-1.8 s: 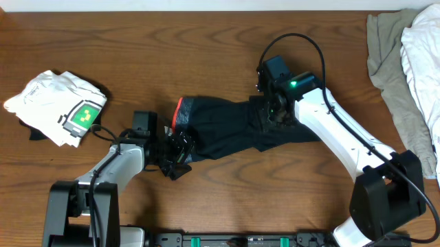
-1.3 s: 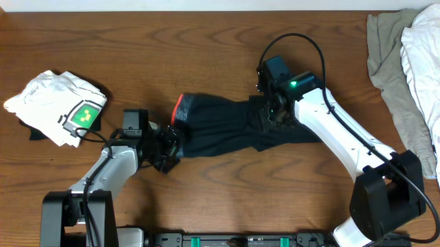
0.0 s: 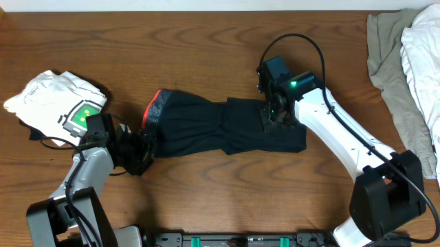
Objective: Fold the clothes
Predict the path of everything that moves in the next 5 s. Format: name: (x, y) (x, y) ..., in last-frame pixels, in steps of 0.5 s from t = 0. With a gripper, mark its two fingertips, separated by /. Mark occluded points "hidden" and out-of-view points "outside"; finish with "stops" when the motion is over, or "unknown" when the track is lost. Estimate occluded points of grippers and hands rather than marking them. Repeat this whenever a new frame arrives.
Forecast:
black shorts with red waistband: (222, 125) (222, 125) (222, 125) (220, 123) (200, 124) (199, 126) (220, 128) (227, 129) (228, 130) (232, 131) (238, 132)
robot's left gripper: (153, 160)/(163, 141) (157, 154)/(164, 135) (154, 152)/(163, 133) (152, 140)/(154, 137) (131, 133)/(131, 132) (152, 112)/(153, 111) (220, 119)/(220, 119) (224, 120)/(225, 120) (224, 119)/(225, 119) (227, 122)/(228, 122) (247, 129)/(248, 129)
robot's right gripper: (263, 124)/(282, 119) (262, 124)/(282, 119) (262, 124)/(282, 119) (264, 126)/(282, 121) (293, 120)/(313, 120) (320, 120)/(341, 124) (318, 122)/(340, 126) (308, 122)/(329, 125) (269, 132)/(286, 131) (264, 138)/(279, 137) (263, 138)/(279, 137)

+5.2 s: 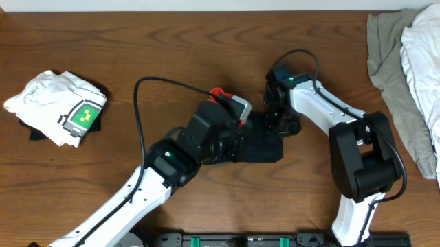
black shorts with red waistband: (240, 133) (243, 134) (245, 134) (246, 136) (248, 139) stops
robot's left gripper: (251, 132)/(251, 132) (262, 135)/(263, 135) (268, 133)/(270, 134) (270, 133)/(278, 138) (271, 131)/(279, 137) (263, 134)/(272, 140) (211, 122)/(221, 123) (207, 127)/(216, 128) (206, 133)/(216, 134) stops
robot's right gripper: (263, 138)/(279, 137) (262, 138)/(278, 137) (262, 138)/(278, 137) (260, 140)/(276, 138) (277, 137)/(296, 137) (289, 122)/(310, 124) (263, 130)/(279, 125) (249, 132)/(265, 124) (250, 130)/(265, 121) (248, 126)/(263, 117) (246, 131)/(261, 122)

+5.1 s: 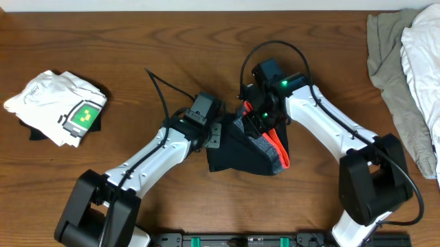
black shorts with red waistband: (248, 142) (248, 143) (257, 140) (267, 138) (268, 138) (269, 138) (273, 137) stops
robot's left gripper: (206, 134)/(216, 135) (204, 134)/(217, 135) (203, 134)/(218, 135) (208, 130)/(222, 132) (234, 124)/(243, 126) (235, 132)/(244, 134) stops
robot's right gripper: (246, 133)/(261, 124) (255, 133)/(255, 133) (279, 126)/(280, 126) (291, 128)/(292, 128) (290, 129)/(292, 128) (291, 129)/(293, 129) (311, 127)/(314, 127) (314, 128)/(319, 128) (297, 124)/(305, 125) (300, 125)/(310, 125) (309, 126)/(309, 126)

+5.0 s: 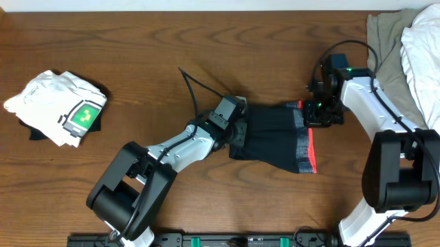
robot's left gripper: (239, 132)/(244, 133) (240, 132)/(246, 133) (239, 133)/(245, 134) (239, 133)/(245, 134) (239, 133)/(245, 134) (239, 133)/(245, 134) (239, 133)/(245, 134) (239, 133)/(245, 135) (228, 136)/(246, 141) (219, 98)/(238, 102) (232, 92)/(250, 95)
robot's right gripper: (309, 126)/(309, 126) (323, 124)/(332, 126) (314, 126)/(324, 128) (298, 120)/(308, 122) (294, 122)/(305, 122) (294, 126)/(300, 126) (316, 127)/(316, 127) (313, 127)/(317, 128) (316, 118)/(320, 119) (290, 127)/(293, 127) (282, 149)/(285, 149)

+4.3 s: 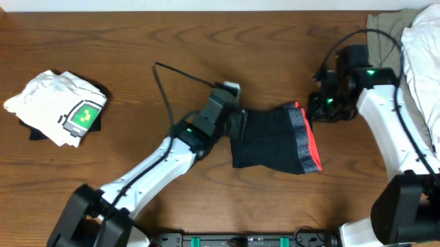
black shorts with red waistband: (276, 139) (276, 139) (275, 139) (276, 137) (261, 140) (261, 145) (260, 146) (260, 146) (260, 147) (252, 144) (200, 123)
robot's left gripper: (226, 107)/(246, 112) (227, 94)/(245, 97) (234, 102)/(251, 105) (230, 125)/(240, 127) (224, 152)/(224, 152) (218, 157)/(225, 157) (217, 121)/(245, 130) (231, 109)/(255, 121) (249, 119)/(261, 126) (251, 122)/(252, 123) (186, 97)/(187, 97)
robot's right gripper: (303, 118)/(307, 118) (283, 140)/(286, 140) (284, 152)/(287, 152) (288, 144)/(293, 145) (288, 125)/(296, 124) (291, 124)/(301, 122) (291, 126)/(301, 124) (287, 138)/(296, 136) (287, 138)/(295, 136) (287, 138)/(295, 137) (288, 141)/(295, 140)

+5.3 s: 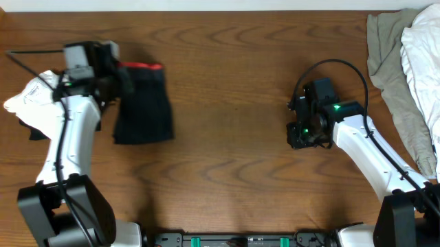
black shorts with red waistband: (142, 104) (101, 95) (74, 92) (70, 99) (70, 103) stops
robot's left gripper: (130, 79)/(131, 79) (72, 64)/(73, 63) (33, 73)/(35, 72) (24, 89)/(27, 87) (2, 110)/(26, 84) (35, 88)/(60, 67) (134, 73)/(165, 70) (143, 93)/(175, 91) (133, 105)/(170, 109) (134, 125)/(170, 130) (134, 125)/(170, 130)
robot's right gripper: (288, 141)/(295, 140) (288, 142)/(296, 141) (289, 143)/(296, 142) (289, 143)/(296, 142) (288, 144)/(297, 142) (277, 145)/(307, 140) (272, 115)/(302, 109) (286, 103)/(319, 95) (309, 119)/(349, 114) (307, 154)/(344, 151) (309, 167)/(345, 164)

